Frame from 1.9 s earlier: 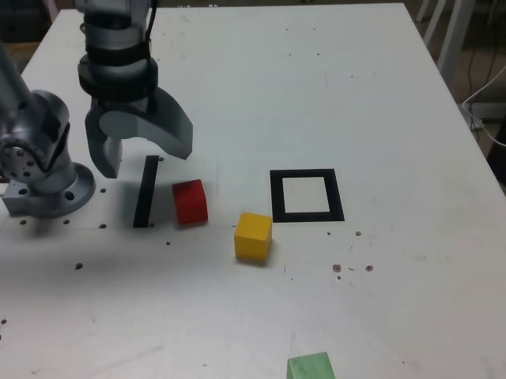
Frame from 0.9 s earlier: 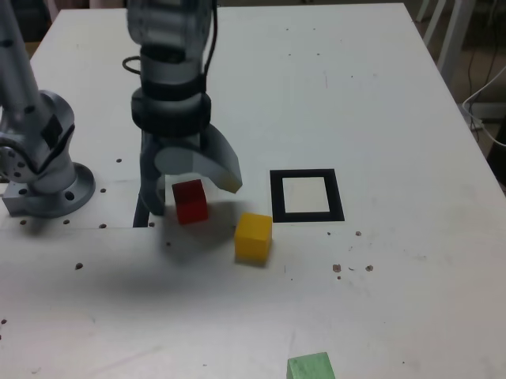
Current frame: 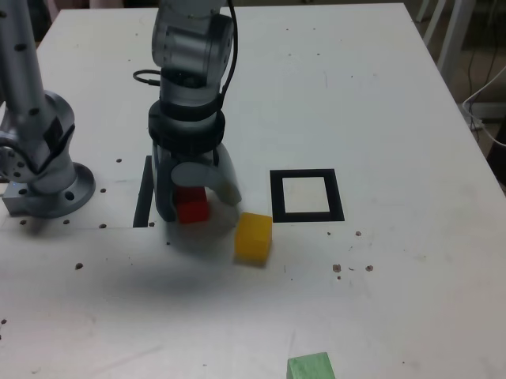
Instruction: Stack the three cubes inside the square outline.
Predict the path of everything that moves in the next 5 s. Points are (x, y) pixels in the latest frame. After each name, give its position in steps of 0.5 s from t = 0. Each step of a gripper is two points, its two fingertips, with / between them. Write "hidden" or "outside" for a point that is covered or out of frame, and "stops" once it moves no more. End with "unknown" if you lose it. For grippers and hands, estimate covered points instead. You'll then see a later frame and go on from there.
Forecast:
red cube: (191, 202) (195, 203) (209, 185) (247, 158) (282, 162) (299, 179) (305, 183) stops
gripper: (221, 209)/(176, 210) (211, 211)/(181, 212) (211, 195)/(185, 197) (264, 158)/(240, 159) (300, 170)/(279, 170) (308, 186)/(286, 186) (325, 190)/(291, 190) (348, 191)/(285, 189) (336, 173)/(268, 171) (315, 169)/(241, 164) (306, 207)/(228, 197)

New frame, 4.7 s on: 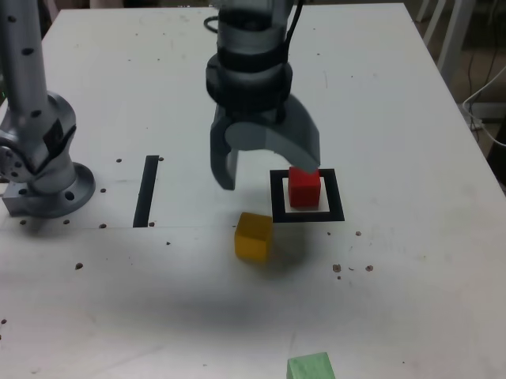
yellow cube: (253, 236) (253, 236) (253, 236) (253, 236) (251, 237) (249, 234) (244, 194) (279, 152) (305, 149) (304, 165) (304, 165)
gripper: (311, 183)/(235, 176) (293, 217)/(216, 205) (287, 258)/(216, 240) (281, 268)/(227, 254) (265, 252)/(230, 243) (251, 242)/(235, 238) (235, 202)/(220, 198) (282, 160)/(268, 158) (305, 158)/(292, 157) (302, 174)/(289, 172) (344, 179)/(286, 171)

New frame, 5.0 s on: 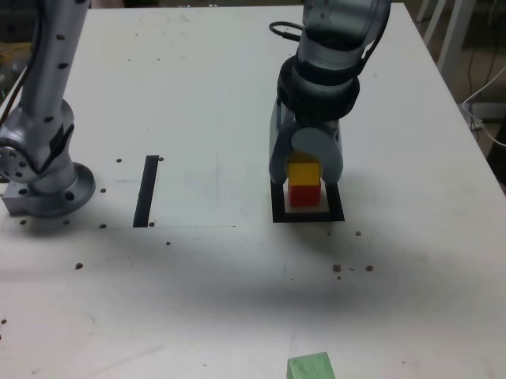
green cube: (311, 377) (311, 377) (311, 377) (311, 377) (311, 377) hidden hidden hidden hidden (290, 301) (288, 203)
gripper: (344, 179)/(286, 171) (349, 172)/(280, 162) (316, 183)/(238, 171) (307, 248)/(218, 245) (347, 326)/(251, 321) (349, 352)/(256, 346) outside outside (292, 377)/(289, 377) (280, 293)/(276, 293) (286, 183)/(282, 182)

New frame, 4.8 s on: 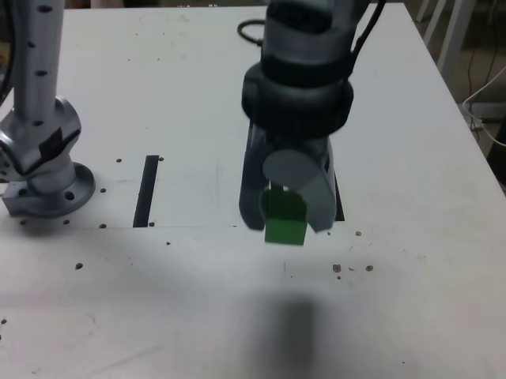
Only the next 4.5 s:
green cube: (285, 217) (291, 181) (297, 145) (300, 135) (301, 140) (301, 144) stops
gripper: (276, 217)/(273, 216) (281, 159)/(276, 158) (286, 136)/(281, 135) (292, 134)/(287, 134) (313, 147)/(287, 144) (353, 145)/(280, 135) (336, 120)/(259, 111) (245, 117)/(167, 104) (190, 169)/(117, 155) (191, 180)/(121, 169)

